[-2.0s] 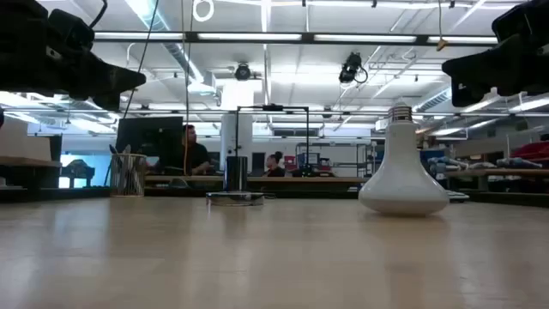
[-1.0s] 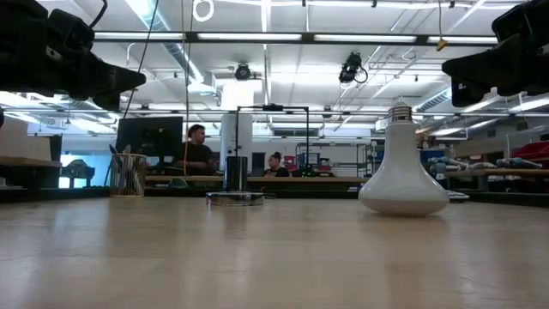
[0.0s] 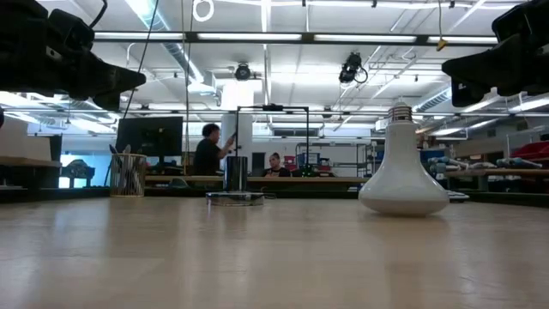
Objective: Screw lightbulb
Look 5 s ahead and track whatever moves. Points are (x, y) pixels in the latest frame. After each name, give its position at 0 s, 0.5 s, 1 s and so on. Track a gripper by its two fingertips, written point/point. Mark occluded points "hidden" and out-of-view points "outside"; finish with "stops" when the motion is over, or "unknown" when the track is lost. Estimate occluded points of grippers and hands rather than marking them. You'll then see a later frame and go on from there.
robot's left gripper: (144, 81)/(144, 80) (144, 81)/(144, 81) (144, 81)/(144, 80) (145, 69)/(145, 69) (145, 60)/(145, 60) (144, 59)/(144, 58) (141, 84)/(141, 83) (142, 73)/(138, 68) (148, 77)/(143, 70) (157, 101)/(153, 95) (161, 105)/(158, 99)
robot's right gripper: (444, 67)/(442, 68) (437, 63)/(436, 64) (433, 60)/(431, 63) (425, 50)/(418, 62) (415, 62)/(407, 78) (410, 54)/(401, 69) (396, 66)/(389, 88) (383, 57)/(375, 82) (390, 59)/(380, 86) (396, 104)/(385, 123) (398, 116)/(392, 125)

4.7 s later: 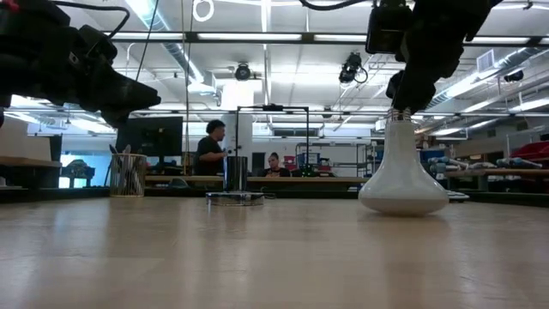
white light bulb: (403, 167) (399, 167) (395, 167) (395, 167) (394, 167) (395, 167) (391, 163) (383, 151) hidden hidden hidden
robot's left gripper: (160, 101)/(156, 96) (162, 98)/(158, 92) (165, 72)/(161, 65) (165, 64)/(159, 56) (164, 67)/(159, 60) (164, 67)/(159, 60) (167, 78)/(162, 72) (175, 81)/(170, 74) (189, 50)/(185, 43) (267, 12)/(267, 5) outside
robot's right gripper: (400, 111)/(390, 128) (397, 117)/(392, 124) (357, 76)/(354, 83) (377, 43)/(373, 54) (444, 92)/(430, 104) (404, 130)/(396, 145) (370, 124)/(368, 135) (351, 97)/(349, 106) outside outside outside

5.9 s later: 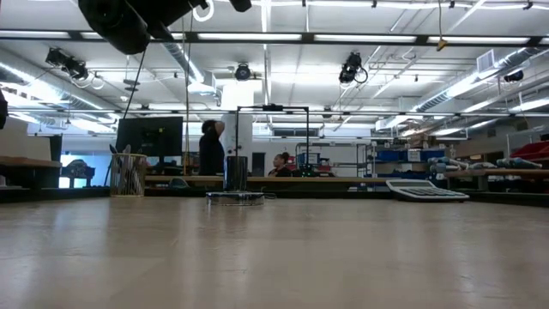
white light bulb: hidden hidden hidden hidden hidden hidden (284, 7) (271, 42) (258, 78) (249, 104) (247, 117)
robot's left gripper: outside outside outside outside outside outside (298, 14)/(297, 1) (267, 54)/(266, 46) (260, 94)/(261, 89) (260, 126)/(262, 122) (258, 135)/(261, 132)
robot's right gripper: outside outside outside outside outside/(276, 7) outside outside (321, 16)/(320, 18) (314, 49)/(314, 50) stops

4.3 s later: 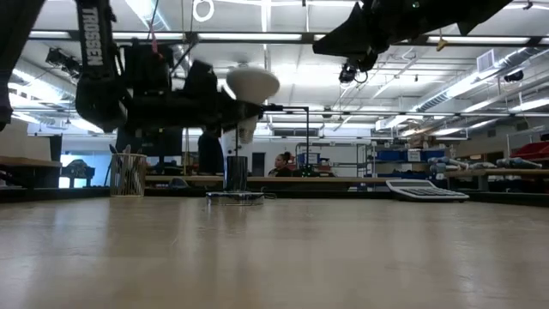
white light bulb: (250, 99) (248, 112) (259, 116) (278, 115) (282, 114) (275, 115) stops
chrome lamp socket base: (235, 184) (236, 184) (246, 183) (263, 183) (267, 183) stops
robot's left gripper: (263, 116)/(265, 112) (254, 135)/(256, 131) (273, 143)/(276, 139) (291, 136)/(294, 131) (292, 134)/(294, 130) (288, 139)/(289, 135) (283, 136)/(283, 131) (281, 137)/(282, 132) (266, 145)/(265, 141) (244, 109)/(242, 102) (241, 111)/(239, 104)
robot's right gripper: (314, 49)/(314, 50) (313, 48)/(313, 49) (313, 49)/(313, 49) (313, 55)/(313, 56) (289, 81)/(290, 81) (264, 88)/(264, 89) (269, 89)/(270, 89) (267, 89)/(267, 89) (268, 91)/(269, 91) (265, 88)/(266, 89) (263, 86)/(264, 86)

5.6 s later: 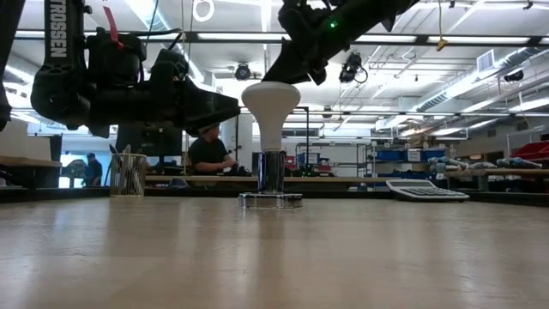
robot's left gripper: (241, 112)/(239, 105) (241, 109)/(239, 102) (234, 58)/(230, 47) (271, 68)/(271, 68) (273, 80)/(273, 80) (272, 82)/(272, 82) (272, 77)/(272, 77) (265, 61)/(265, 61) (260, 78)/(260, 78) (257, 91)/(257, 91) (254, 99)/(254, 99)
robot's right gripper: (264, 87)/(267, 89) (268, 91)/(271, 94) (265, 89)/(269, 92) (266, 90)/(267, 90) (265, 88)/(266, 89) (270, 69)/(271, 70) (274, 78)/(275, 78) (275, 79)/(276, 79) (281, 91)/(281, 91) (287, 99)/(287, 99) (288, 100)/(288, 101)

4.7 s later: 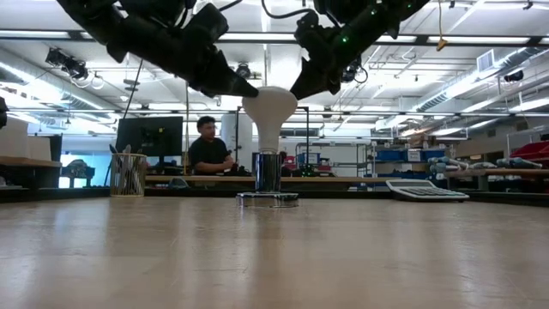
white light bulb: (269, 119) (267, 123) (285, 161) (317, 173) (351, 176) (377, 179) (377, 179) (377, 179) (376, 179) (331, 133) (304, 105)
chrome lamp socket base: (268, 184) (263, 184) (252, 183) stops
robot's left gripper: (256, 95)/(256, 95) (254, 99)/(254, 99) (255, 96)/(255, 96) (239, 124)/(239, 124) (240, 123)/(240, 123) (239, 124)/(239, 124) (237, 127)/(237, 127) (234, 131)/(234, 131) (233, 132)/(233, 132) (238, 125)/(238, 125) (249, 106)/(249, 106)
robot's right gripper: (288, 100)/(288, 100) (287, 99)/(287, 100) (279, 89)/(280, 89) (290, 101)/(290, 102) (320, 127)/(323, 125) (365, 147)/(363, 141) (384, 154)/(379, 150) (386, 161)/(379, 157) (386, 191)/(379, 186) (345, 163)/(343, 163) (281, 90)/(279, 97)

